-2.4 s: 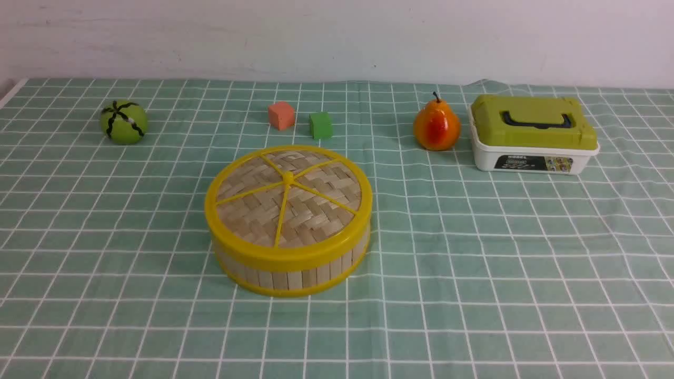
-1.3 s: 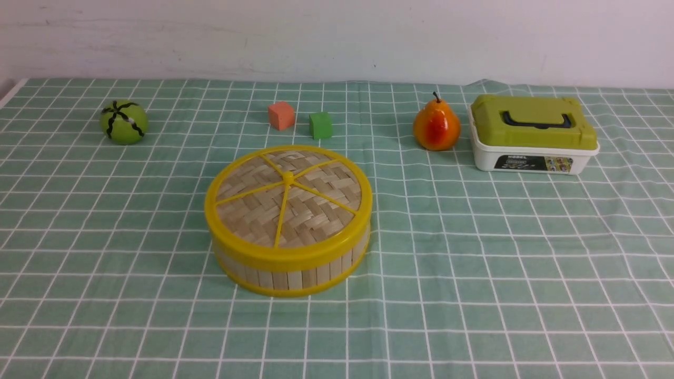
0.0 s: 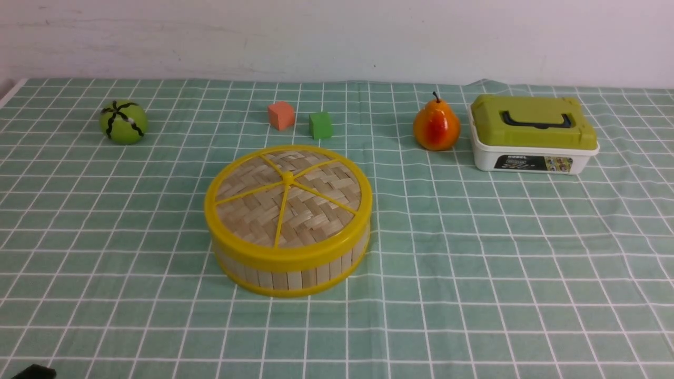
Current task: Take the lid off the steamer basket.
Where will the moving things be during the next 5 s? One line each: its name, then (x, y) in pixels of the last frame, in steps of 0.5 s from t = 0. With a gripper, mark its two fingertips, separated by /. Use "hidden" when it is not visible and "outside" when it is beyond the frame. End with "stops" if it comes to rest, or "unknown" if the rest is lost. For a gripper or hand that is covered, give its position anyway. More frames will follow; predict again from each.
yellow-rimmed woven steamer lid: (289, 203) (289, 203) (289, 203) (289, 203) (289, 203) (288, 203) (287, 203) (249, 223) (187, 256) (124, 289) (122, 297)
robot's left gripper: outside outside (147, 213)/(147, 213) (279, 155)/(280, 155) (264, 171)/(286, 170) (276, 182)/(297, 181) (284, 183)/(294, 182) (247, 129)/(257, 129) (116, 134)/(129, 134) (92, 272)/(104, 269) (117, 277)/(129, 273)

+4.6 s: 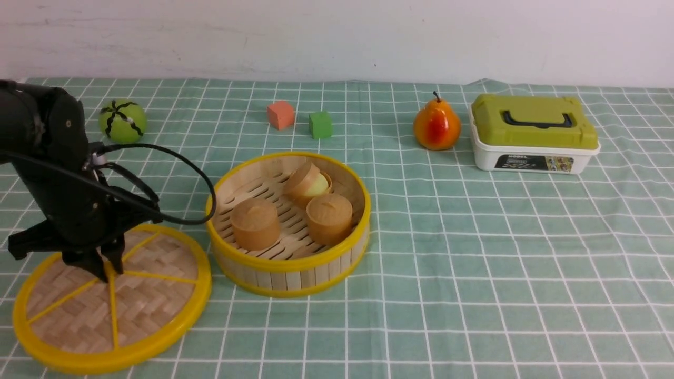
robot's left gripper: (104, 272)/(116, 268) (114, 278)/(132, 272) (72, 220)/(92, 216) (88, 233)/(88, 233) (14, 281)/(14, 281) (11, 279)/(11, 279) (14, 373)/(14, 373) outside outside outside outside

